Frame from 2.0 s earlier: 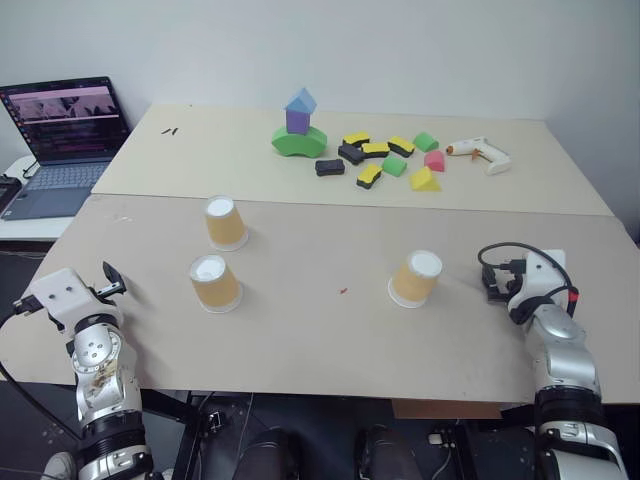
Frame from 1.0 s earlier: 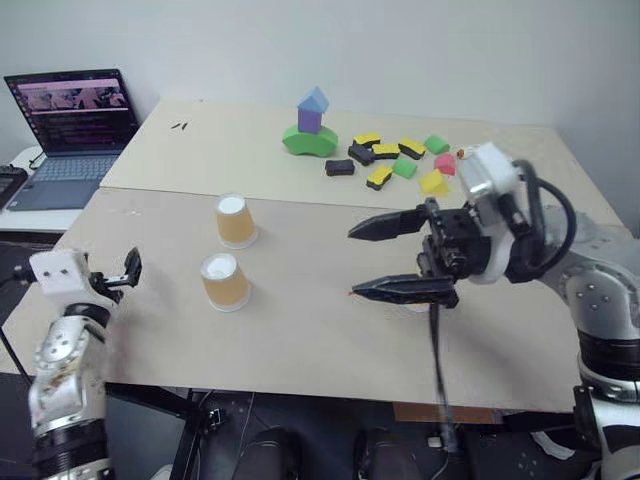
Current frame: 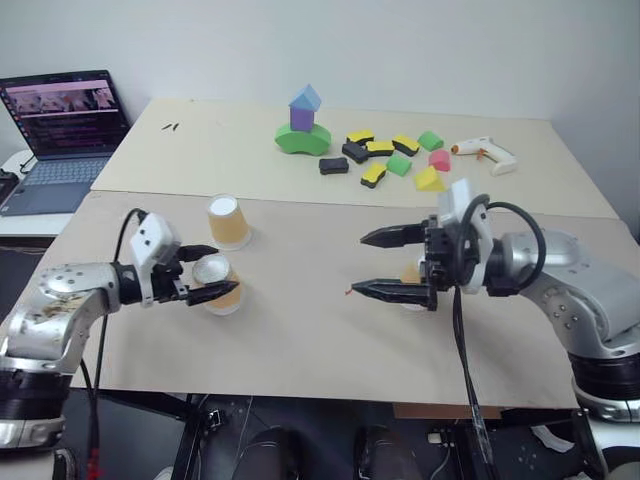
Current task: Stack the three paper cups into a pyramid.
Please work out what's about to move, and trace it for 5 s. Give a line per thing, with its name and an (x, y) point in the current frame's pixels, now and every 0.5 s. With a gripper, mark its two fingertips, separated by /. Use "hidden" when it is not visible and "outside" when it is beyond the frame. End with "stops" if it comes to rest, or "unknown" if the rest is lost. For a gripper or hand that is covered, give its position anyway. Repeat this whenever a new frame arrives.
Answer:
tan paper cup: (217, 285) (217, 284) (220, 280) (218, 281) (225, 278) (225, 278) (225, 278) (225, 278) (225, 277) (254, 273) (325, 270)
left gripper: (240, 283)/(220, 250) (244, 275)/(226, 245) (253, 263)/(237, 236) (318, 241)/(311, 209) (290, 215)/(276, 180) (257, 221)/(228, 189) (247, 252)/(213, 221) (245, 259)/(214, 232) (243, 266)/(216, 242) (270, 266)/(250, 242) (341, 268)/(329, 239)
right gripper: (351, 286)/(360, 241) (354, 282)/(366, 238) (356, 279)/(368, 236) (358, 274)/(373, 233) (356, 276)/(372, 236) (355, 276)/(370, 238) (354, 278)/(370, 241) (355, 277)/(372, 241) (357, 276)/(373, 240) (361, 273)/(380, 237) (370, 265)/(392, 232)

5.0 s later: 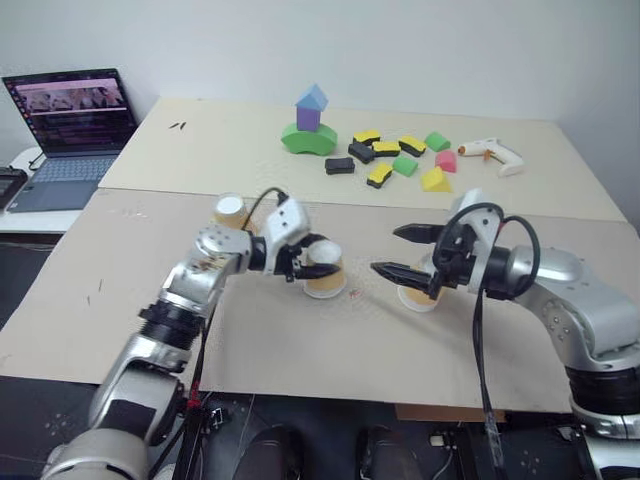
tan paper cup: (325, 270) (351, 271) (356, 277) (356, 277) (356, 277) (356, 277) (356, 277) (356, 277) (356, 277) (356, 277) (362, 277)
tan paper cup: (235, 221) (239, 220) (239, 220) (239, 220) (239, 220) (239, 220) (239, 220) (241, 220) (250, 223) (288, 243) (308, 262)
left gripper: (341, 268)/(329, 239) (371, 270)/(359, 242) (380, 293)/(362, 256) (356, 242)/(332, 202) (252, 240)/(198, 237) (256, 232)/(206, 228) (256, 209)/(214, 208) (259, 208)/(217, 206) (264, 211)/(232, 205) (304, 239)/(280, 216) (324, 263)/(306, 231)

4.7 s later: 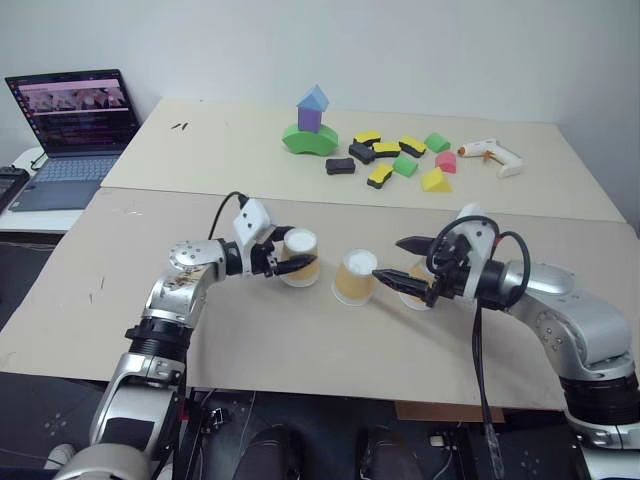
tan paper cup: (356, 277) (366, 278) (375, 278) (383, 279) stops
tan paper cup: (300, 258) (314, 265) (328, 272) (339, 277) stops
tan paper cup: (427, 282) (427, 282) (427, 282) (427, 282) (427, 282) (429, 281) (428, 279) (428, 279) (431, 262) (422, 229) (391, 224)
left gripper: (318, 257)/(297, 228) (328, 266)/(311, 233) (338, 276)/(326, 237) (344, 281)/(335, 238) (336, 274)/(327, 228) (339, 274)/(329, 227) (341, 271)/(331, 225) (341, 272)/(331, 226) (342, 276)/(332, 230) stops
right gripper: (372, 272)/(395, 243) (375, 271)/(399, 242) (378, 271)/(402, 242) (398, 266)/(424, 237) (462, 259)/(494, 231) (433, 288)/(461, 266) (422, 278)/(449, 256) (418, 277)/(443, 253) (423, 257)/(444, 232) (416, 227)/(432, 194) (387, 219)/(398, 185)

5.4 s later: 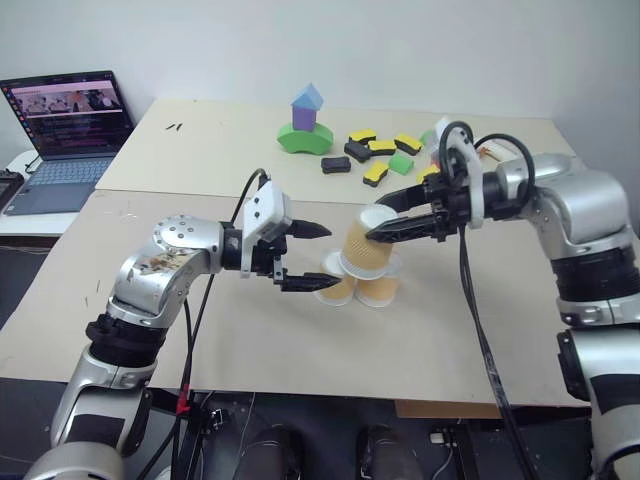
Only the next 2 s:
left gripper: (342, 280)/(333, 233) (340, 284)/(331, 237) (338, 284)/(329, 238) (316, 234)/(288, 201) (175, 229)/(122, 234)
right gripper: (365, 235)/(373, 204) (364, 233)/(373, 203) (361, 229)/(367, 198) (423, 186)/(450, 165) (477, 234)/(520, 234)

